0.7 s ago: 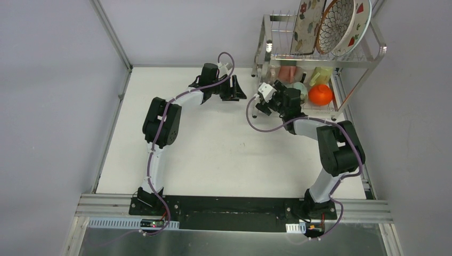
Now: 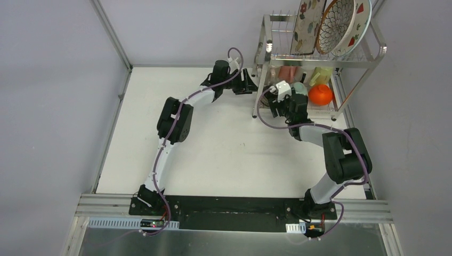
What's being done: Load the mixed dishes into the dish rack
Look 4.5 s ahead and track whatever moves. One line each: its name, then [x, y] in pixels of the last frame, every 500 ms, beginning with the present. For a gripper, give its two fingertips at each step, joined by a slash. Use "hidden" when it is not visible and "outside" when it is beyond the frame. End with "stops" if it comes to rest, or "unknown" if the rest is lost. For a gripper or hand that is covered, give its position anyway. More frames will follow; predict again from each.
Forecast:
robot's left gripper: [253, 90]/[259, 88] [254, 92]/[259, 90] [254, 92]/[259, 90] [255, 92]/[260, 90] [255, 94]/[261, 92] [256, 95]/[262, 94] [255, 98]/[261, 96] [244, 96]/[251, 94] [229, 100]/[243, 99] [214, 100]/[227, 107]
robot's right gripper: [272, 104]/[286, 97] [277, 101]/[291, 101] [275, 90]/[287, 99] [272, 87]/[283, 99] [271, 87]/[281, 98] [273, 90]/[283, 101] [274, 95]/[286, 106] [278, 107]/[292, 118] [287, 118]/[304, 127] [302, 134]/[322, 139]

